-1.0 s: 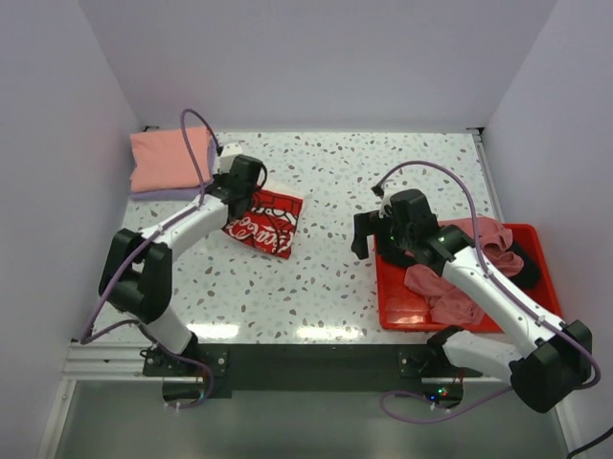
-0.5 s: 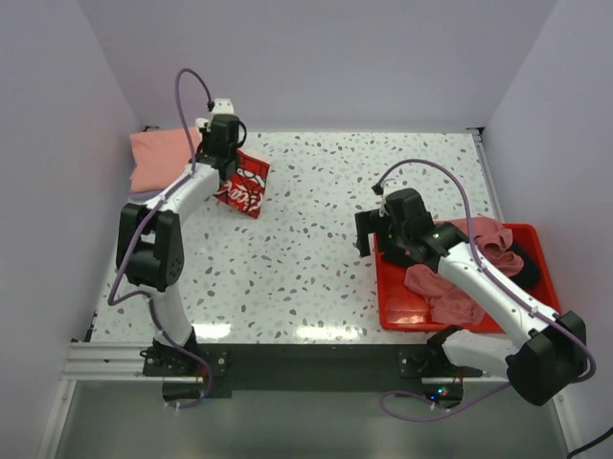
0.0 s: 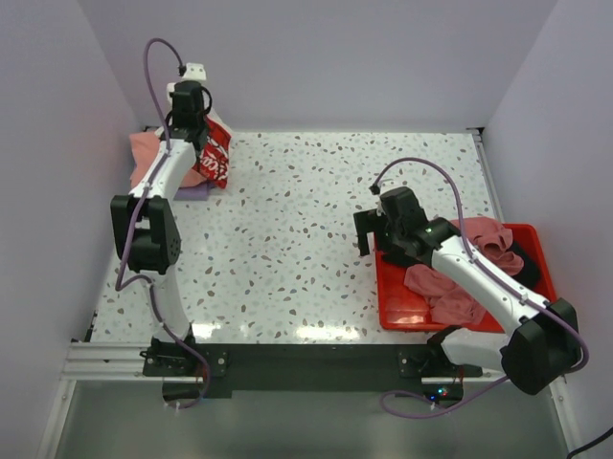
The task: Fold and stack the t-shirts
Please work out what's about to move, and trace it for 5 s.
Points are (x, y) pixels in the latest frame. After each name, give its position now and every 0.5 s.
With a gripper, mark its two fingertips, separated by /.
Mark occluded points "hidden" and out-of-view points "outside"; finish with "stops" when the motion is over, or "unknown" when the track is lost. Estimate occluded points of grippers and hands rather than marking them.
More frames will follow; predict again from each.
red and white Coca-Cola t-shirt: (208, 148) (205, 133) (203, 127) (192, 140) (180, 150) (170, 154) stops
robot's left gripper: (180, 113)/(182, 113) (186, 108)/(188, 109) (181, 101)/(183, 101) (161, 119)/(163, 120) (141, 140)/(142, 140) (131, 148)/(136, 148) (105, 137)/(136, 127) (155, 110)/(191, 97) (228, 241)/(261, 234) (217, 264)/(250, 254) unknown
robot's right gripper: (360, 245)/(392, 237) (360, 244)/(392, 236) (361, 246)/(393, 238) (363, 243)/(395, 236) (364, 243)/(397, 236) (364, 243)/(397, 236) (365, 242)/(398, 234) (362, 242)/(395, 235) (360, 249)/(391, 241) (354, 255)/(384, 249) unknown

